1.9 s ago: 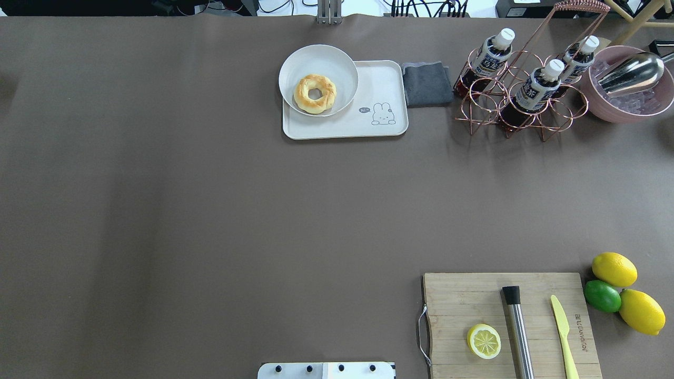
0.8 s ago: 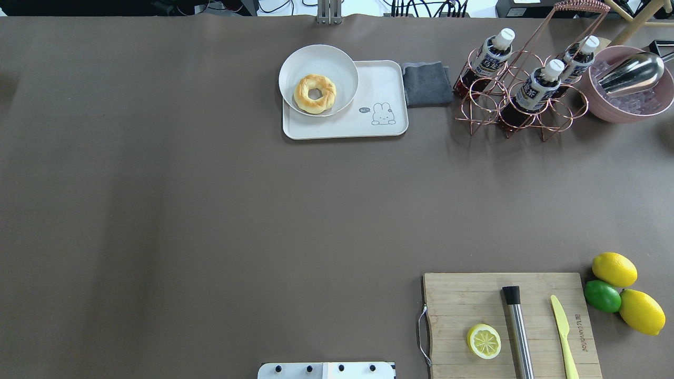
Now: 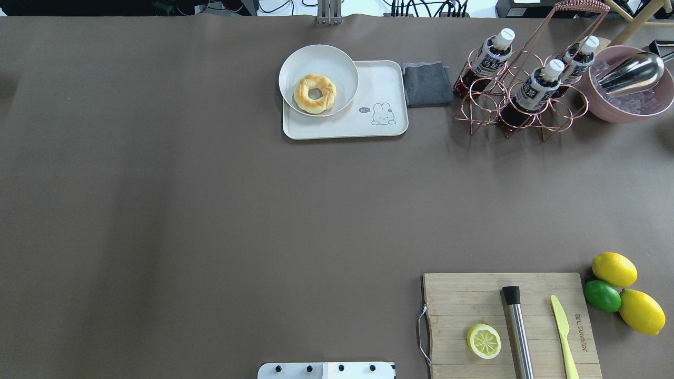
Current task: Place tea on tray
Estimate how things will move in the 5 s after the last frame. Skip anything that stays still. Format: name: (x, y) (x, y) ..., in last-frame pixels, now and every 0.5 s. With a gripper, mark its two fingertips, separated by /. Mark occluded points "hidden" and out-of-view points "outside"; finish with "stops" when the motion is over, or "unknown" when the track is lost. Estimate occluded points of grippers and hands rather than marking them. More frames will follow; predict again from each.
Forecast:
robot's right gripper: outside outside outside outside outside (594, 111)/(635, 106) (540, 97)/(580, 94) (540, 89)/(576, 87) (548, 76)/(578, 74) (544, 67)/(573, 65) (543, 66)/(570, 64)

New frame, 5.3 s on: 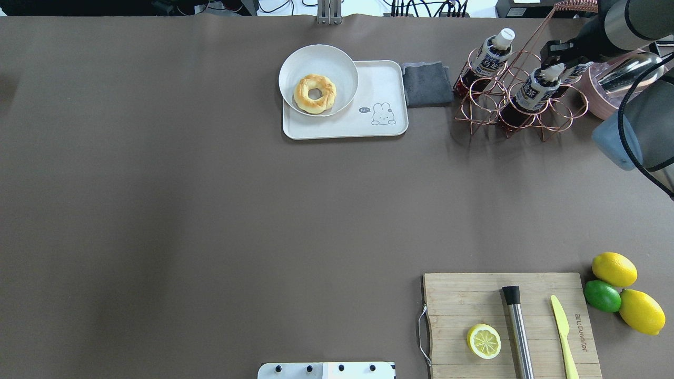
tea bottle with white cap: (530, 97) (530, 97) (530, 96) (536, 88) (541, 81) (545, 65) (509, 54) (449, 73) (387, 108) (325, 143) (320, 152)
robot's right gripper: (543, 66)/(568, 64) (546, 65)/(563, 65) (545, 66)/(564, 66) (546, 66)/(561, 66) (548, 55)/(563, 55) (572, 26)/(588, 27) outside (455, 16)/(473, 20) (346, 64)/(365, 68) (307, 108)/(324, 112) (308, 120)/(325, 122)

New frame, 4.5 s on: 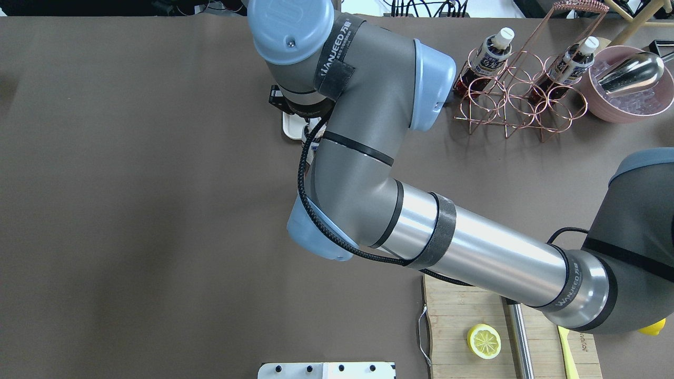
tea bottle with white cap: (319, 146) (320, 153) (320, 159) (321, 167) stops
robot's left gripper: outside outside outside outside outside outside outside outside/(21, 71) (114, 73)/(157, 72) (198, 103)/(243, 100) (248, 131)/(296, 130)
robot's right gripper: (307, 111)/(324, 114) (308, 120)/(324, 122) (309, 124)/(325, 126) (310, 129)/(326, 131) (310, 130)/(328, 133) (300, 119)/(342, 124) (356, 88)/(405, 90) (469, 94)/(515, 91) (571, 105)/(614, 96) (602, 119)/(645, 112) (669, 146)/outside

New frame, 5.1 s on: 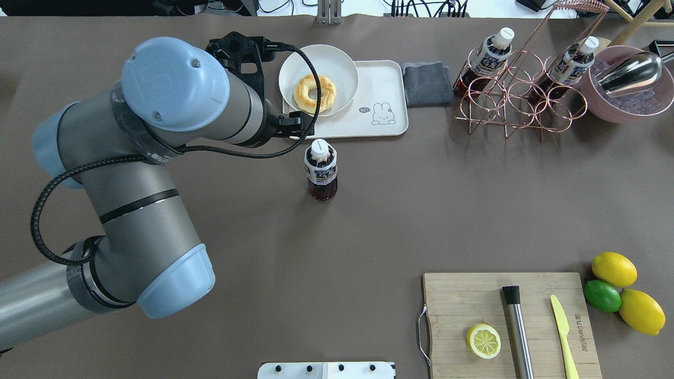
tea bottle with white cap: (321, 172) (321, 172) (321, 172) (321, 172) (321, 172) (321, 172) (321, 172) (326, 159) (333, 142) hidden hidden
robot's left gripper: (254, 135)/(302, 134) (276, 143)/(324, 144) (281, 139)/(326, 141) (293, 147)/(338, 149) (303, 150)/(344, 152) (300, 147)/(339, 149) (304, 147)/(336, 149) (315, 143)/(332, 144) (328, 104)/(345, 104) (377, 44)/(394, 43) (385, 34)/(400, 34)

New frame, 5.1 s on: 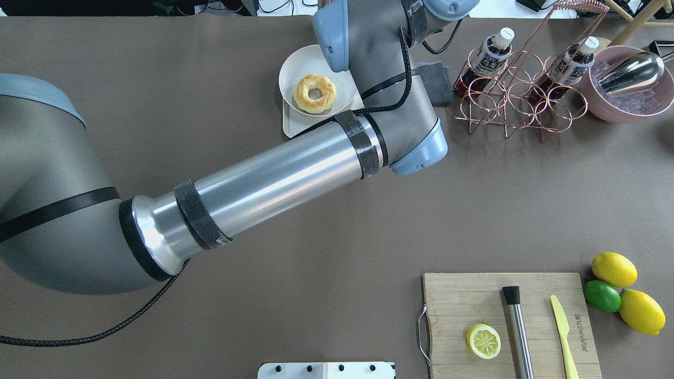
robot's left gripper: (384, 35)/(400, 35) (382, 41)/(397, 41) (386, 46)/(401, 46) (376, 38)/(413, 41) (347, 13)/(393, 10) (213, 56)/(260, 60) (46, 93)/(93, 112) outside outside outside outside

